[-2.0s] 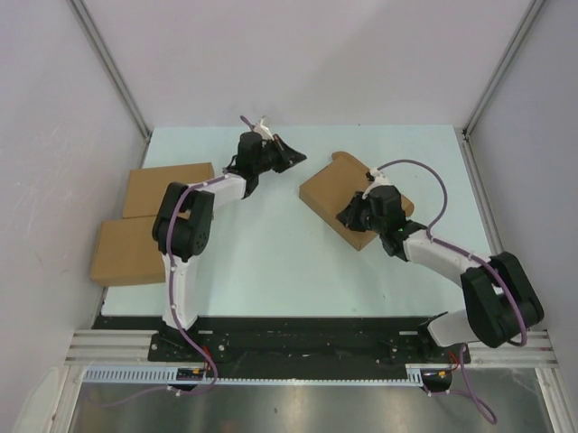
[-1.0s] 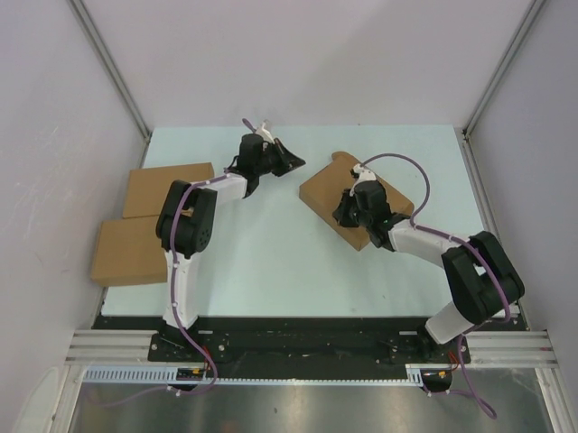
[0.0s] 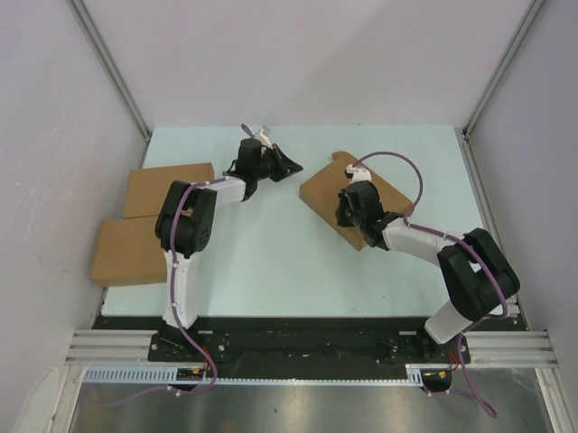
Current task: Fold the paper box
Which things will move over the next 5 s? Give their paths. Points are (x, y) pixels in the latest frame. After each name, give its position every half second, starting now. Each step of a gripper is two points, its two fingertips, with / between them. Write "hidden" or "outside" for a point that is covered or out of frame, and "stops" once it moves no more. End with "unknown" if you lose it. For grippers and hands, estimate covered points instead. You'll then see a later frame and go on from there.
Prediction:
brown cardboard box with flaps: (354, 200) (348, 198) (342, 196) (336, 193) stops
robot's left gripper: (301, 168)/(301, 168) (300, 169)/(300, 169) (291, 169)/(291, 169) (283, 175)/(283, 175) (277, 183)/(277, 183) (295, 177)/(295, 177) (300, 197)/(300, 197) (292, 194)/(293, 194) (279, 148)/(299, 142) (292, 167)/(309, 163) (298, 172)/(315, 169)
robot's right gripper: (337, 212)/(337, 212) (325, 215)/(325, 215) (321, 240)/(321, 240) (320, 243)/(320, 243) (325, 201)/(325, 201) (325, 209)/(325, 209) (327, 220)/(327, 220) (359, 188)/(379, 192) (367, 201)/(389, 211) (363, 196)/(382, 208) (363, 191)/(380, 203)

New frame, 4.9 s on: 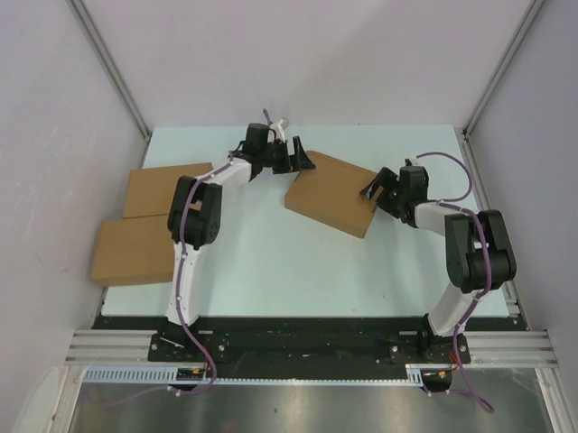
brown cardboard box with flaps: (336, 193) (334, 192) (328, 198) (323, 204) (320, 209) (319, 210) (319, 210) (318, 210) (317, 210) (320, 210) (322, 205)
robot's left gripper: (297, 170)/(315, 167) (302, 177)/(314, 177) (295, 183)/(305, 184) (286, 190)/(296, 193) (284, 193)/(299, 200) (258, 163)/(278, 161) (277, 178)/(292, 174) (277, 191)/(295, 189) (282, 191)/(287, 191) (282, 201)/(287, 202) (278, 192)/(283, 194)
robot's right gripper: (363, 192)/(381, 204) (366, 193)/(377, 198) (363, 195)/(373, 197) (362, 200)/(373, 201) (362, 212)/(375, 213) (356, 207)/(374, 214) (349, 197)/(365, 205) (350, 200)/(365, 207) (350, 199)/(362, 203) (354, 203)/(366, 204) (357, 198)/(369, 198)

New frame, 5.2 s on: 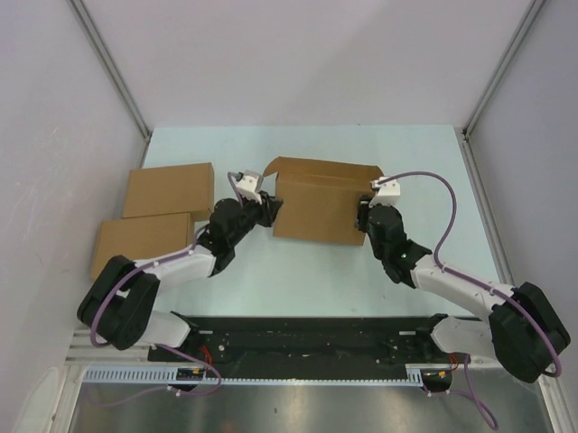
brown cardboard box with flaps: (322, 201) (320, 212) (318, 219) stops
robot's left gripper: (278, 198)/(283, 200) (273, 215)/(281, 218) (270, 220)/(281, 224) (264, 221)/(279, 224) (252, 228)/(268, 230) (224, 216)/(253, 211) (203, 203)/(233, 194) (204, 204)/(233, 195) (204, 203)/(233, 194) (216, 199)/(245, 194) (237, 200)/(264, 203)
robot's right gripper: (359, 205)/(370, 205) (359, 220)/(368, 219) (359, 227)/(367, 226) (357, 230)/(373, 228) (357, 241)/(374, 237) (377, 212)/(397, 210) (382, 210)/(395, 209) (373, 208)/(386, 207) (378, 204)/(384, 204) (378, 205)/(380, 205) (377, 205)/(379, 205)

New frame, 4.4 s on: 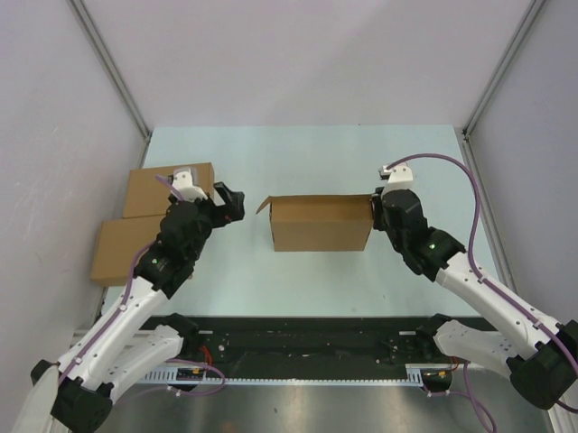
robot's left gripper: (211, 199)/(240, 193) (235, 200)/(263, 203) (246, 202)/(265, 207) (255, 202)/(264, 205) (263, 203)/(265, 204) (268, 203)/(268, 203) (266, 204)/(266, 204) (266, 204)/(266, 204) (265, 204)/(265, 204) (266, 204)/(266, 204) (271, 203)/(271, 203)

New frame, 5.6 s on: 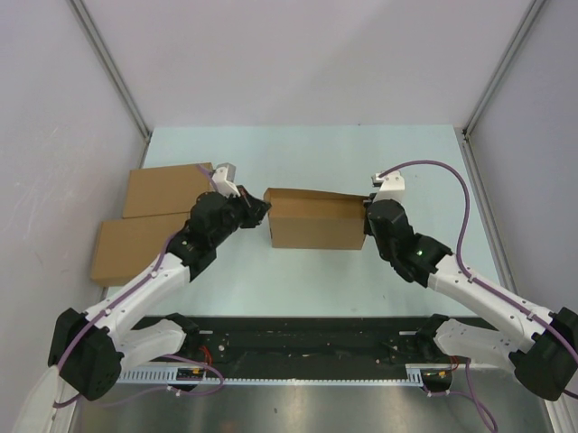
robot's right gripper: (371, 209)/(371, 209) (370, 210)/(370, 210) (368, 211)/(368, 211) (362, 218)/(383, 216) (371, 204)/(395, 204) (366, 193)/(386, 197) (375, 198)/(386, 199) (368, 211)/(381, 210) (368, 207)/(377, 207) (370, 204)/(370, 204) (370, 203)/(370, 203)

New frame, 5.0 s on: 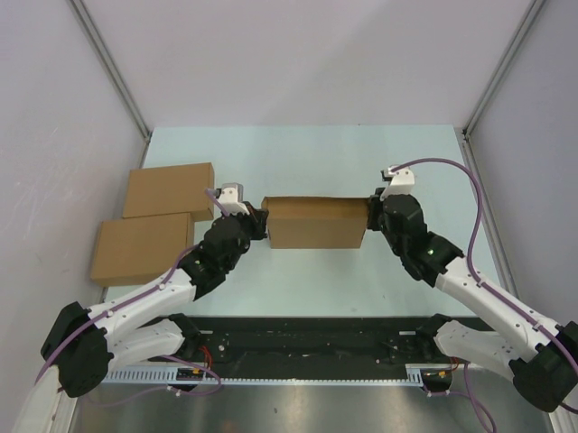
robot's left gripper: (266, 211)/(266, 211) (264, 212)/(267, 212) (248, 219)/(257, 219) (247, 211)/(258, 212) (253, 205)/(264, 207) (258, 204)/(265, 205) (265, 201)/(265, 201) (266, 203)/(266, 203) (267, 209)/(267, 209) stops
robot's right gripper: (370, 204)/(370, 204) (370, 209)/(370, 209) (370, 210)/(370, 210) (370, 210)/(370, 210) (369, 210)/(369, 210) (369, 210)/(369, 210) (369, 210)/(369, 210) (369, 210)/(369, 210) (369, 211)/(369, 211) (369, 213)/(369, 213) (370, 216)/(370, 216)

